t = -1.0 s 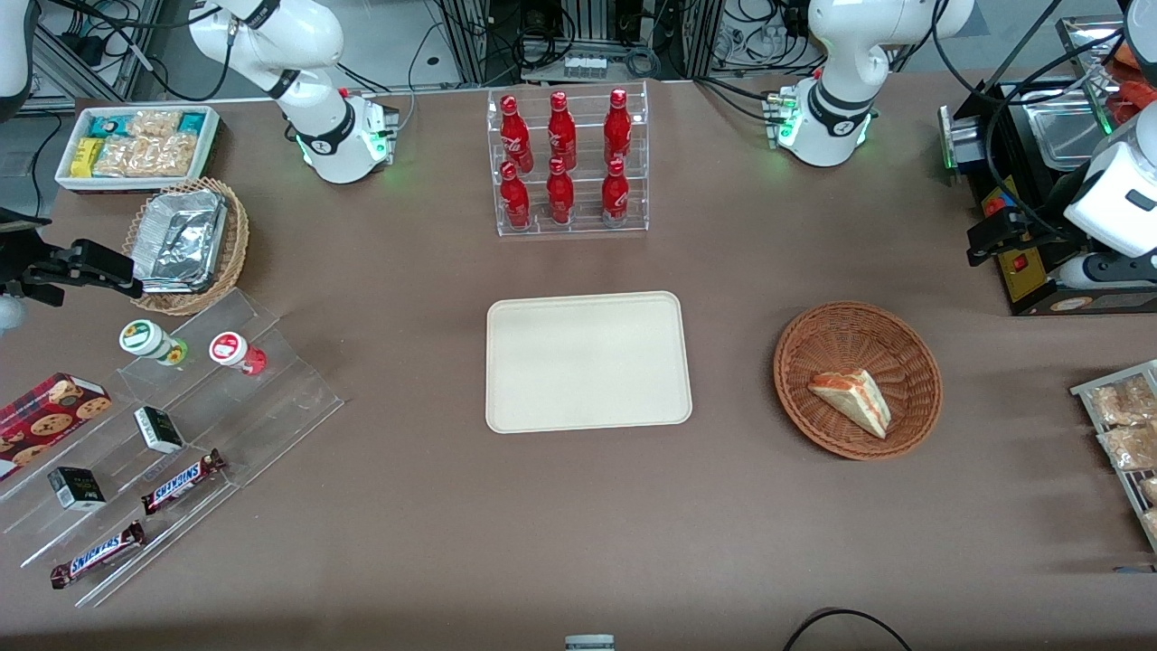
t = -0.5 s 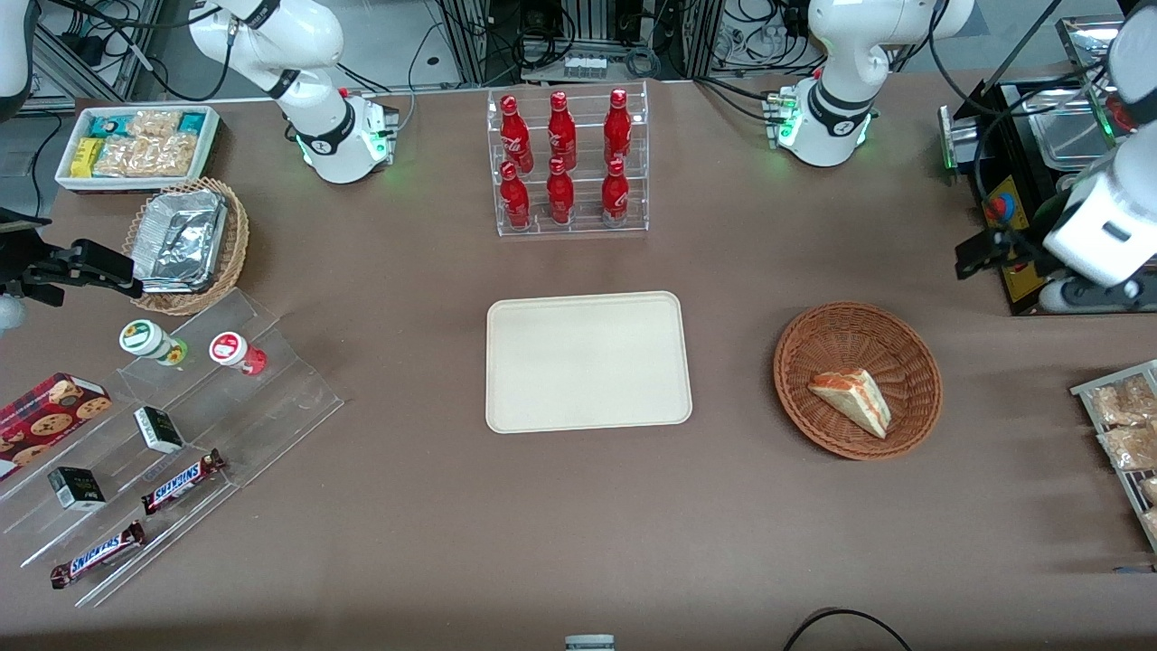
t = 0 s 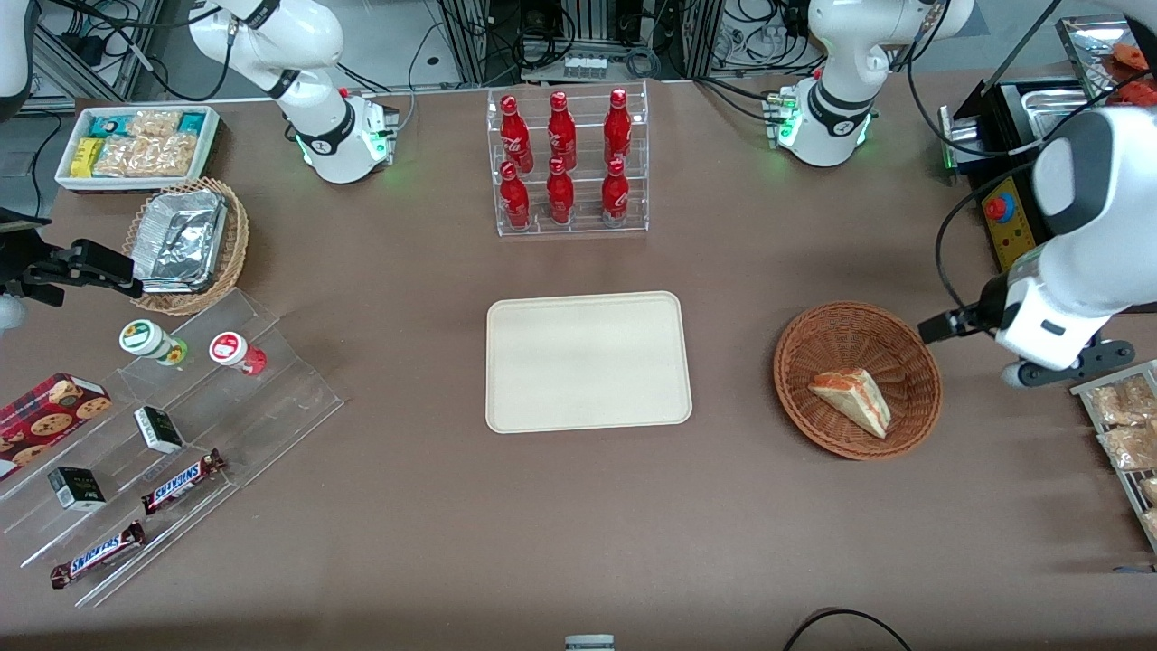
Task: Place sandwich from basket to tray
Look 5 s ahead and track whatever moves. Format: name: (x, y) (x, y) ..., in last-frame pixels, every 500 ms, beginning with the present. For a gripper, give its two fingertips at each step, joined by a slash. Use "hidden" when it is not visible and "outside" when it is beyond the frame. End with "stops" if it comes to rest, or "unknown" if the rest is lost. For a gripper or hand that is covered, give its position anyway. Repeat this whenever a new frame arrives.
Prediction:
wedge sandwich: (853, 400) (853, 400) (853, 400) (853, 400) (853, 400) (853, 400) (852, 400) (799, 384) (702, 375) (622, 362) (582, 364)
gripper: (926, 337)/(985, 321) (884, 378)/(927, 347) (853, 394)/(891, 361) (847, 398)/(883, 364) (844, 399)/(878, 366) (843, 394)/(865, 372) (852, 392)/(861, 383) (798, 368)/(806, 363) (686, 339)/(695, 337) (614, 327)/(623, 326) (579, 333)/(587, 333)

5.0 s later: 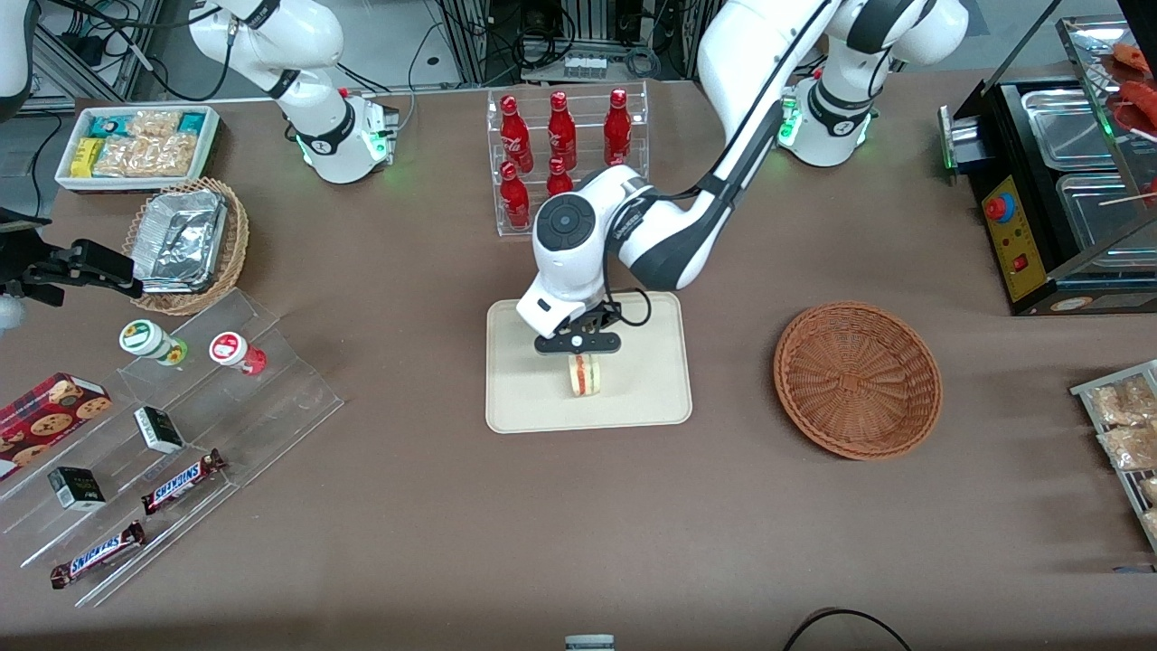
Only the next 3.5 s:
gripper: (580, 333)/(588, 333) (579, 338)/(587, 338) (572, 343)/(585, 342) (552, 344)/(600, 343) (588, 335)/(643, 326) (679, 337)/(736, 317) (791, 309)/(852, 288) (877, 281)/(944, 268)

